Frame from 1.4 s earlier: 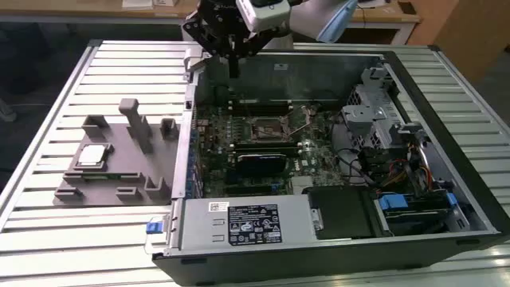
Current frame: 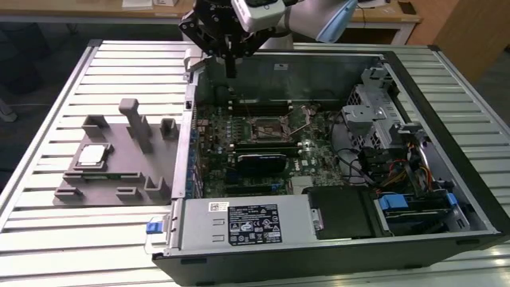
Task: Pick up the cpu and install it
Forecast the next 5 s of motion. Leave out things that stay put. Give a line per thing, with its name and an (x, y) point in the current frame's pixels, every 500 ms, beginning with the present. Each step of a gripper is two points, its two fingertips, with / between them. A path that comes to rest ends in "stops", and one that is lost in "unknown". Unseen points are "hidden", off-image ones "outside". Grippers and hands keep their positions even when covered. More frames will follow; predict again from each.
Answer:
gripper: (233, 81)/(233, 81) (231, 81)/(231, 81) (228, 81)/(228, 81) (225, 81)/(225, 81) (223, 81)/(222, 81) (220, 81)/(220, 81) (218, 81)/(218, 81) (216, 82)/(216, 82) (214, 83)/(214, 83) (210, 84)/(210, 84) (205, 86)/(205, 86)

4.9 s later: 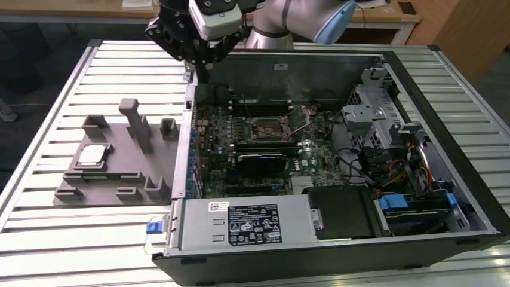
gripper: (206, 86)/(206, 86) (199, 87)/(199, 87) (191, 88)/(191, 88) (184, 89)/(183, 89) (176, 90)/(176, 90) (169, 91)/(168, 91) (161, 92)/(161, 92) (153, 93)/(153, 93) (147, 95)/(146, 95) (141, 96)/(141, 96) (138, 97)/(137, 97)

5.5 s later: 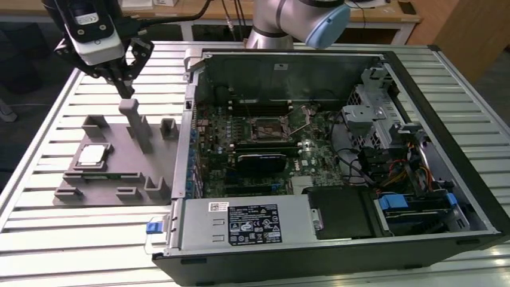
gripper: (133, 99)/(133, 99) (127, 101)/(127, 101) (119, 103)/(118, 103) (113, 107)/(112, 107) (108, 110)/(108, 110) (104, 113)/(104, 113) (99, 116)/(99, 116) (95, 118)/(94, 118) stops

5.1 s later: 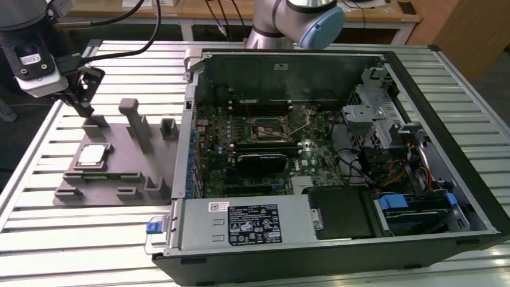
gripper: (92, 117)/(91, 117) (92, 117)/(91, 117) (91, 117)/(90, 117) (90, 118)/(89, 118) (89, 119)/(88, 119) (88, 119)/(88, 119) (88, 120)/(88, 120) (89, 123)/(89, 123) (89, 126)/(88, 126) (88, 129)/(88, 129) (88, 133)/(88, 133)

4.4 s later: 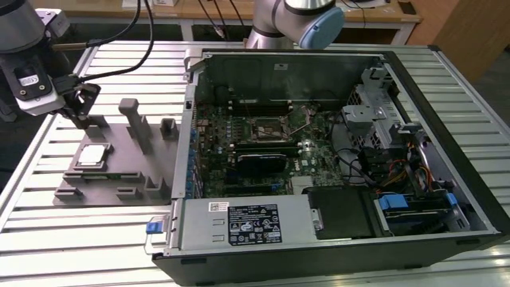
gripper: (88, 129)/(88, 129) (88, 132)/(88, 132) (88, 137)/(88, 137) (88, 141)/(88, 141) (88, 144)/(88, 144) (89, 146)/(89, 146) (90, 148)/(90, 148) (92, 148)/(92, 148) (94, 151)/(94, 151) stops

